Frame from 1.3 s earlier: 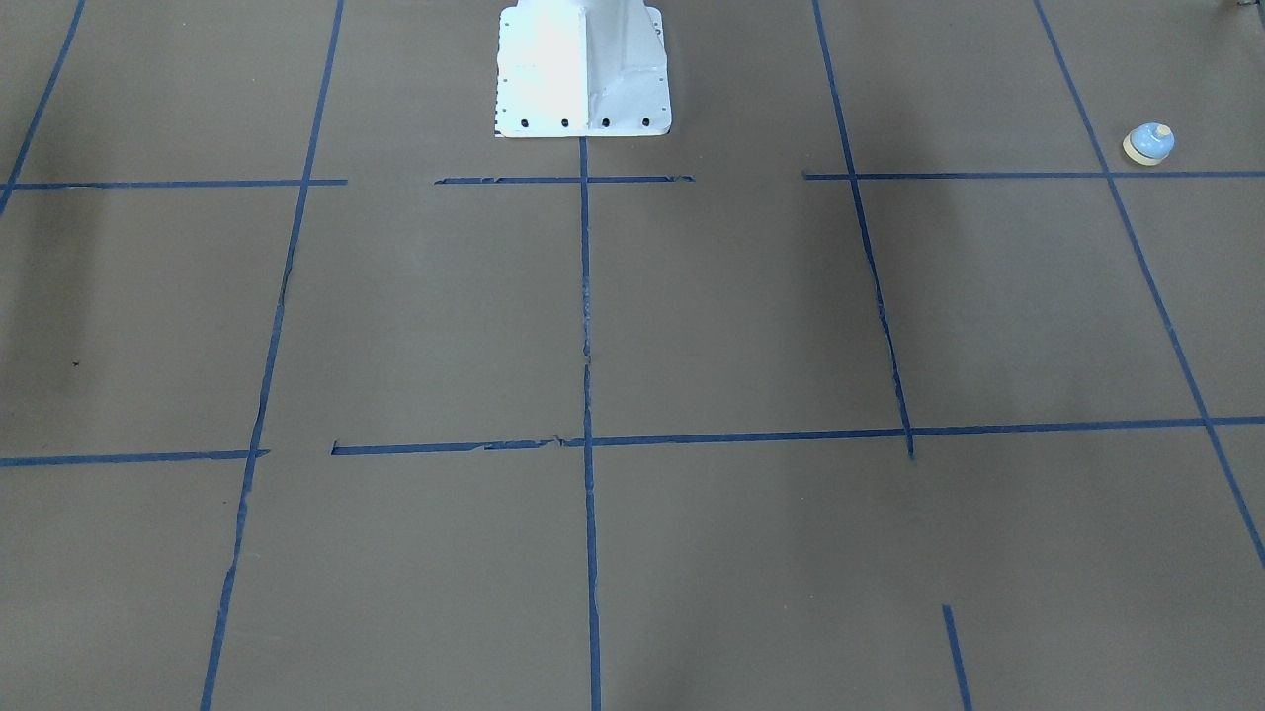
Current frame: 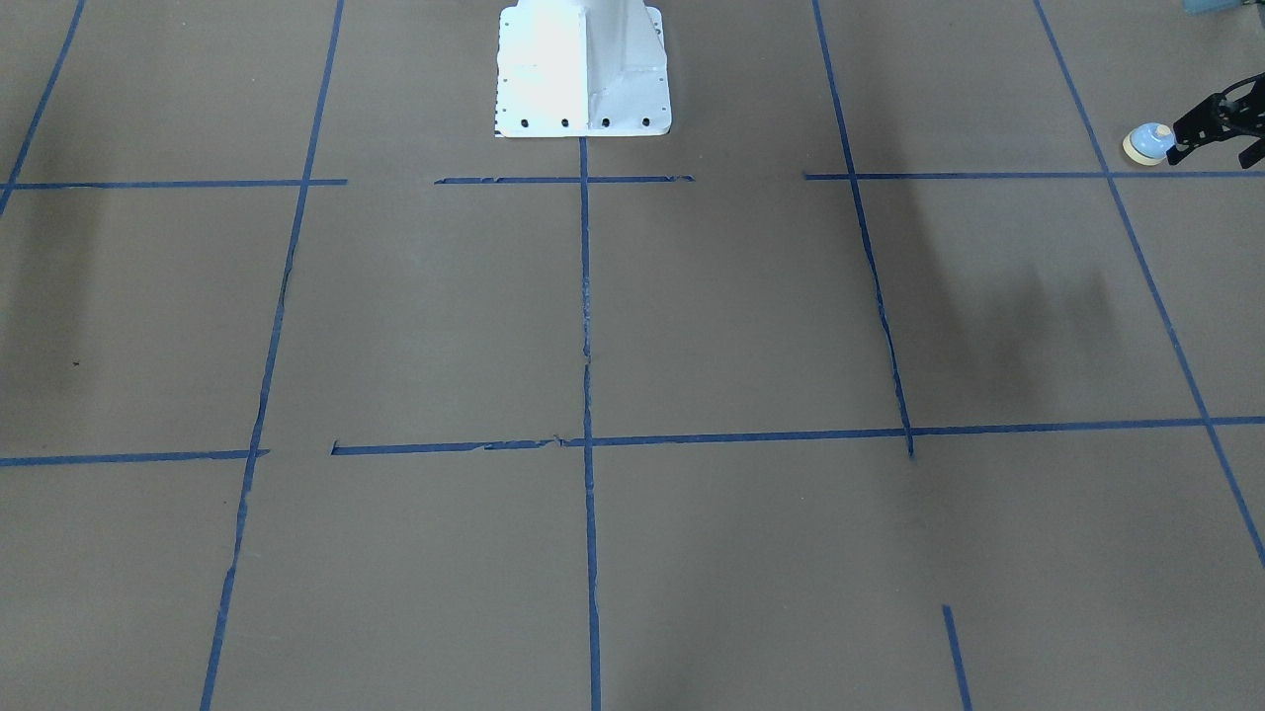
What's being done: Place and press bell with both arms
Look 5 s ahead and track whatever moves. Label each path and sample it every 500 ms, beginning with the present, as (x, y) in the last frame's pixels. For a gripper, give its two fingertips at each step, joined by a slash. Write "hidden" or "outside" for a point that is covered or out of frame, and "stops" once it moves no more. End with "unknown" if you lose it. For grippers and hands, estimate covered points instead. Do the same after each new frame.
robot's left gripper: (1234, 157)/(1169, 154) (1209, 154)/(1149, 148) (1198, 149)/(1140, 143) (1191, 147)/(1133, 140) (1188, 147)/(1131, 140) (1186, 149)/(1128, 142) (1185, 149)/(1128, 141) (1184, 147)/(1127, 140) (1172, 147)/(1132, 142) (1159, 156)/(1118, 148) (1160, 173)/(1116, 163)

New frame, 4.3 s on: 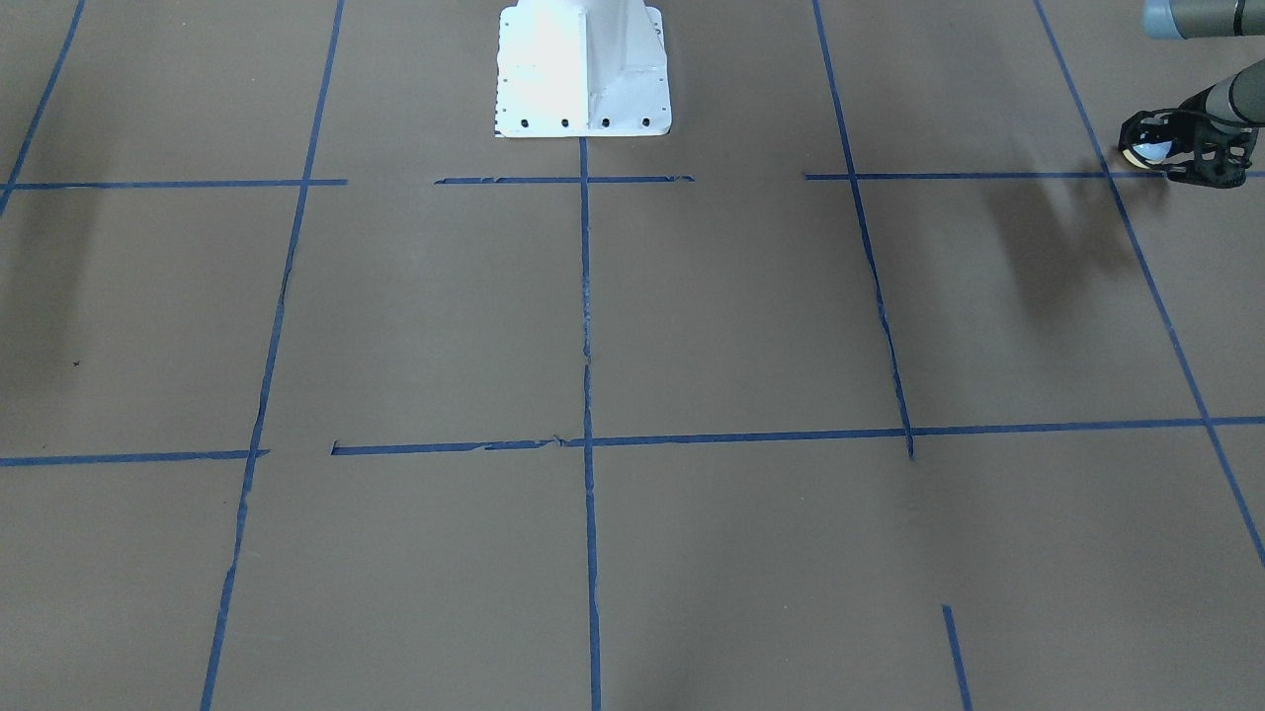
blue and cream bell: (1148, 144) (1145, 161) (1127, 188) (1079, 236) (1032, 284) (868, 322) (705, 361) (637, 375) (617, 379) (598, 382) (591, 383)
robot's left gripper: (1165, 152)/(1124, 145) (1155, 167)/(1113, 157) (1158, 197)/(1112, 187) (1115, 262)/(1064, 253) (998, 294)/(945, 289) (851, 330)/(799, 332) (717, 364)/(667, 370) (629, 353)/(580, 361) (608, 360)/(560, 366) (611, 366)/(563, 372) (614, 369)/(566, 375)

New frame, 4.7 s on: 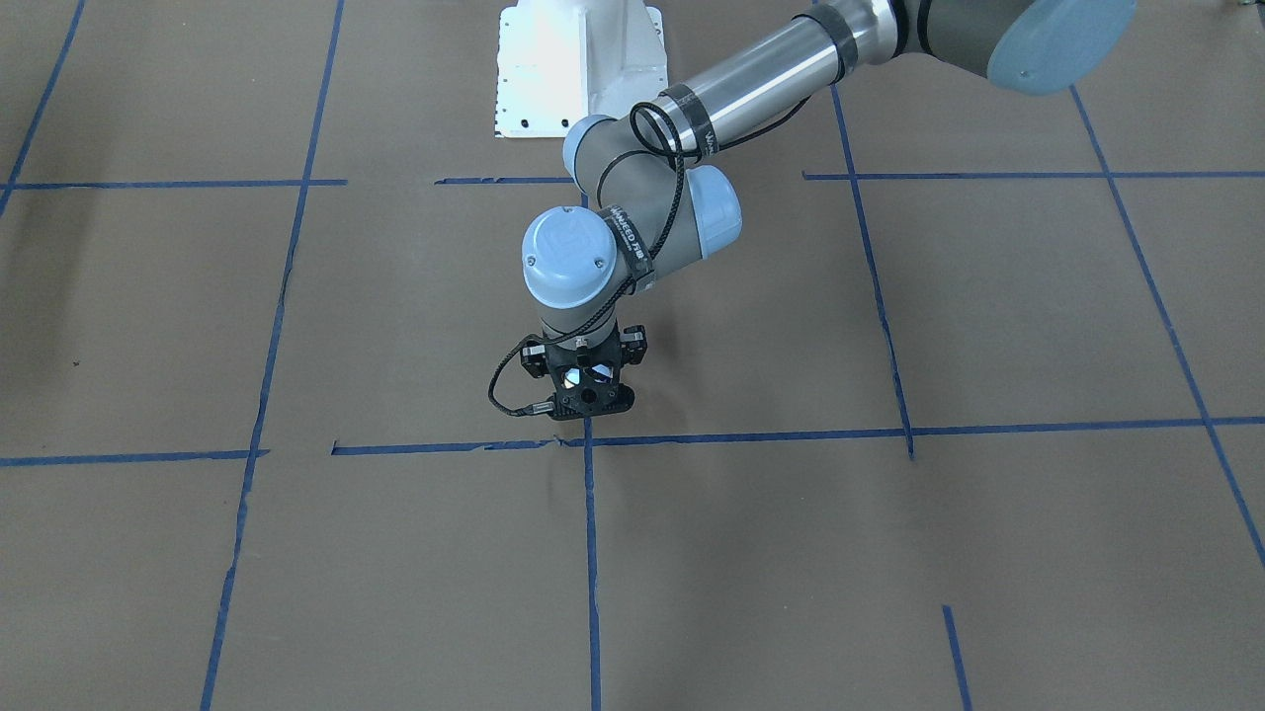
robot's left gripper: (613, 368)/(565, 374) (615, 369)/(566, 375) (623, 369)/(559, 378) (641, 381)/(570, 391) (773, 389)/(700, 391) (995, 382)/(919, 373) (1226, 347)/(1147, 334) outside/(1262, 277) outside stops
robot's right gripper: outside outside outside outside outside outside outside (155, 304)/(69, 324) (381, 295)/(300, 308) (529, 314)/(457, 321) (605, 341)/(569, 342)

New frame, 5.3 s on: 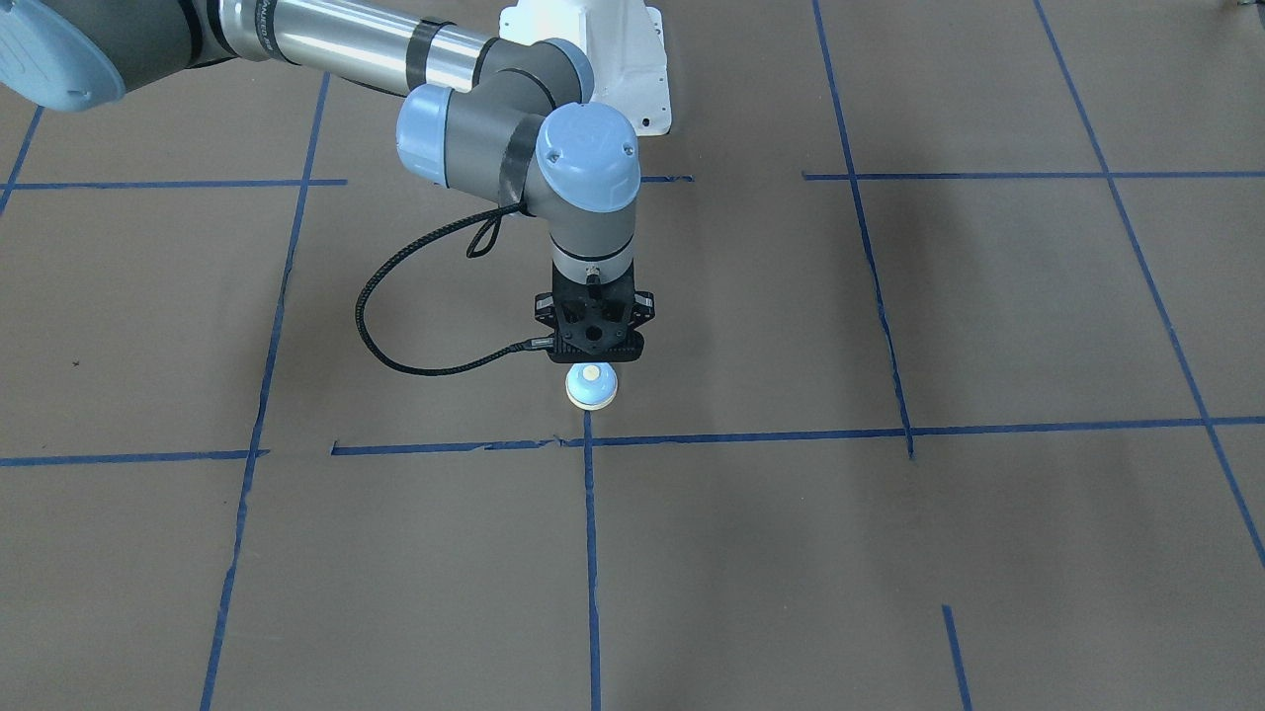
robot's right gripper: (598, 347)/(598, 347) (592, 357)/(592, 357) (592, 369)/(592, 369) (592, 373)/(592, 373) (592, 375)/(592, 375) (615, 373)/(615, 373) (584, 395)/(584, 395) (451, 437)/(412, 441) (180, 449)/(87, 473) outside outside

